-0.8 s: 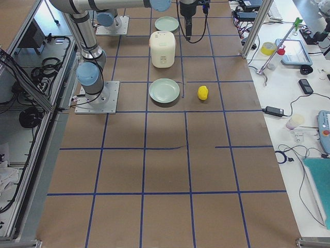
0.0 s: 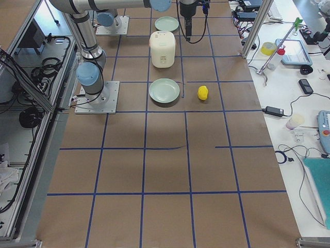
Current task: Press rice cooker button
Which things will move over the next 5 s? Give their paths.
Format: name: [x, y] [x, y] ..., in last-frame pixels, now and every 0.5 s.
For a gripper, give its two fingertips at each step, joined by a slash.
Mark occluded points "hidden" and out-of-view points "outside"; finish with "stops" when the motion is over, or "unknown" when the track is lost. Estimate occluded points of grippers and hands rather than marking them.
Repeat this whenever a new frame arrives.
robot gripper: [188, 40]/[188, 39] [188, 40]/[188, 39] [183, 40]/[183, 39] [178, 39]/[178, 38] [173, 38]/[173, 37] [169, 41]/[169, 40] [167, 44]/[167, 43] [166, 45]/[166, 44] [170, 43]/[170, 42] [177, 40]/[177, 39] [182, 41]/[182, 39]

